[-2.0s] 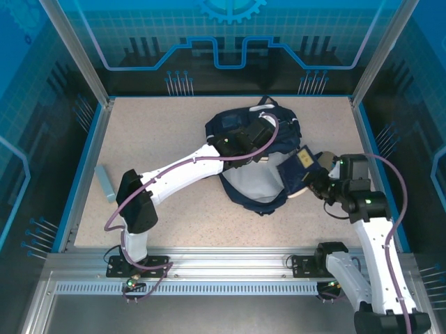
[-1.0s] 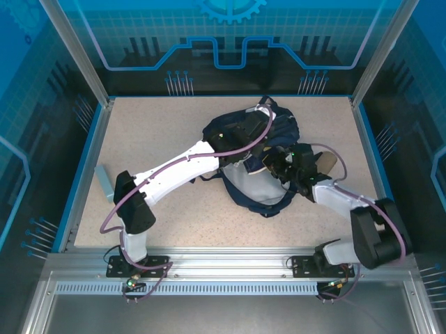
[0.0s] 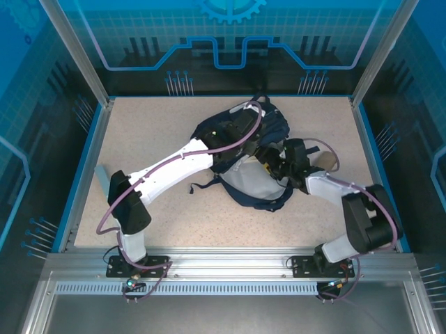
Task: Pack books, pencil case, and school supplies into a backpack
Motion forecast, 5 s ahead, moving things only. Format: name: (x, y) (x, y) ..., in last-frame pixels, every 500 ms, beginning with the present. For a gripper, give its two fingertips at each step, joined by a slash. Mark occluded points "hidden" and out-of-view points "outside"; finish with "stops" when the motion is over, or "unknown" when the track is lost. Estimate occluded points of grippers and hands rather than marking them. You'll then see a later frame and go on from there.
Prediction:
navy blue backpack: (246, 153) (244, 153) (241, 152) (238, 150) (233, 143) (232, 139) (232, 139) (232, 139) (232, 139) (229, 141) (225, 144)
left gripper: (254, 146)/(252, 148) (241, 153)/(240, 157) (228, 160)/(227, 166) (217, 167)/(217, 175) (215, 173)/(213, 179) (215, 170)/(214, 175) (215, 170)/(213, 174) (214, 170)/(213, 173) (213, 170)/(211, 173) (223, 177)/(221, 181) (233, 184)/(231, 190)
right gripper: (255, 153)/(268, 171) (256, 158)/(270, 174) (258, 163)/(273, 176) (258, 163)/(274, 174) (257, 150)/(270, 159) (262, 149)/(274, 157) (265, 162)/(277, 170) (268, 176)/(280, 183) (266, 179)/(279, 184) (260, 182)/(272, 188) (253, 185)/(266, 192)

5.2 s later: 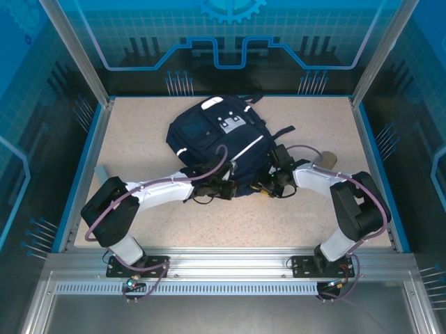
navy blue backpack: (224, 145) (223, 145) (223, 145) (223, 145) (223, 145) (223, 145) (223, 145) (223, 145) (221, 145) (214, 146) (203, 149)
left gripper: (237, 186)/(235, 193) (244, 188)/(242, 194) (225, 175)/(220, 187) (203, 173)/(192, 190) (203, 177)/(193, 191) (207, 183)/(199, 192) (208, 186)/(203, 192) (208, 186)/(206, 188) (205, 182)/(203, 184) (193, 178)/(188, 185) (182, 174)/(170, 192)
right gripper: (251, 186)/(263, 193) (254, 185)/(266, 192) (234, 178)/(238, 185) (205, 173)/(208, 180) (200, 173)/(203, 179) (199, 174)/(202, 178) (198, 174)/(201, 178) (206, 173)/(208, 176) (226, 166)/(228, 168) (228, 164)/(231, 167) (205, 179)/(208, 186)

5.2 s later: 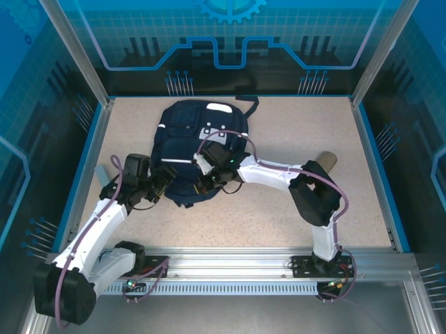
navy blue backpack: (199, 150) (198, 150) (198, 150) (199, 150) (200, 150) (199, 153) (203, 156) (214, 159) stops
left gripper: (177, 173)/(162, 194) (182, 177)/(170, 198) (185, 179)/(175, 199) (183, 180)/(173, 200) (183, 186)/(176, 197) (179, 190)/(176, 194) (181, 188)/(179, 194) (192, 178)/(191, 187) (214, 182)/(211, 189) (235, 187)/(231, 191) (237, 186)/(233, 189)
right gripper: (195, 186)/(199, 193) (192, 188)/(197, 196) (192, 190)/(197, 199) (197, 189)/(201, 197) (208, 196)/(210, 198) (237, 177)/(239, 180) (246, 166)/(249, 169) (261, 159)/(263, 163) (270, 160)/(272, 165) (278, 161)/(280, 168) (280, 161)/(282, 168)

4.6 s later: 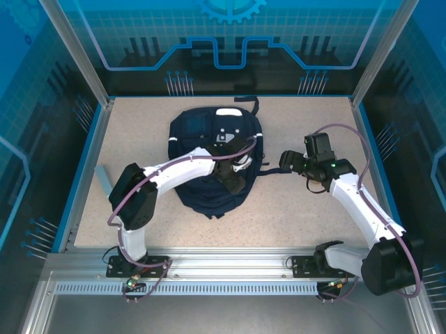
navy blue backpack: (215, 159) (215, 159) (212, 162) (209, 166) (209, 167) (209, 168) (210, 168) (212, 168) (215, 167) (217, 165) (220, 164)
left gripper: (240, 188)/(236, 191) (237, 185)/(233, 189) (223, 186)/(220, 188) (217, 190)/(215, 192) (217, 191)/(214, 193) (217, 191)/(215, 193) (218, 192)/(215, 194) (220, 191)/(217, 194) (224, 190)/(221, 192) (231, 180)/(229, 184) (233, 164)/(230, 173)
right gripper: (280, 161)/(282, 168) (279, 161)/(282, 168) (264, 150)/(266, 157) (246, 146)/(250, 155) (242, 146)/(248, 154) (243, 146)/(249, 153) (245, 148)/(248, 152) (247, 151)/(248, 155) (247, 161)/(248, 164) (249, 167)/(250, 170) (254, 165)/(255, 168)

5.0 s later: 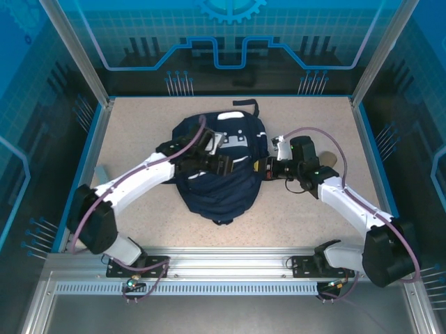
navy blue backpack: (220, 164) (220, 163) (220, 162) (220, 161) (220, 161) (222, 159) (222, 159) (222, 159) (215, 157) stops
left gripper: (233, 164)/(230, 173) (230, 172)/(226, 180) (226, 180)/(222, 186) (223, 182)/(219, 187) (219, 179)/(217, 182) (221, 174)/(219, 177) (221, 174)/(219, 177) (220, 175)/(218, 177) (222, 168)/(221, 177) (217, 182)/(217, 191) (221, 180)/(222, 188)
right gripper: (254, 165)/(255, 168) (255, 163)/(256, 167) (256, 161)/(256, 165) (245, 168)/(246, 172) (228, 181)/(229, 184) (236, 175)/(236, 178) (239, 162)/(248, 170) (237, 159)/(251, 168) (226, 156)/(236, 164) (222, 157)/(231, 164) (221, 158)/(229, 164)

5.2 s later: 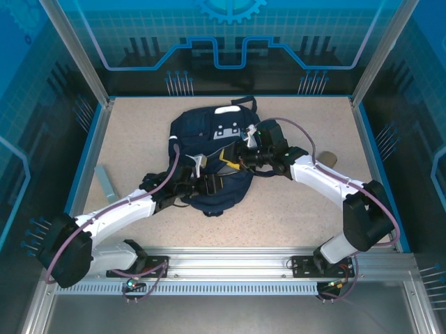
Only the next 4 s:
navy blue backpack: (213, 156) (213, 156) (213, 156) (216, 157) (220, 157) (224, 158) (231, 160) (237, 159) (243, 155)
left gripper: (222, 179)/(223, 187) (219, 179)/(219, 184) (213, 182)/(213, 185) (214, 184)/(214, 187) (220, 185)/(220, 188) (222, 186)/(221, 189) (209, 180)/(208, 182) (206, 167)/(205, 170) (208, 154)/(208, 157)
right gripper: (220, 158)/(229, 164) (220, 158)/(229, 164) (223, 159)/(228, 163) (225, 159)/(231, 165) (224, 159)/(235, 169) (228, 160)/(235, 167) (237, 157)/(240, 160) (243, 152)/(245, 156) (247, 148)/(249, 151)

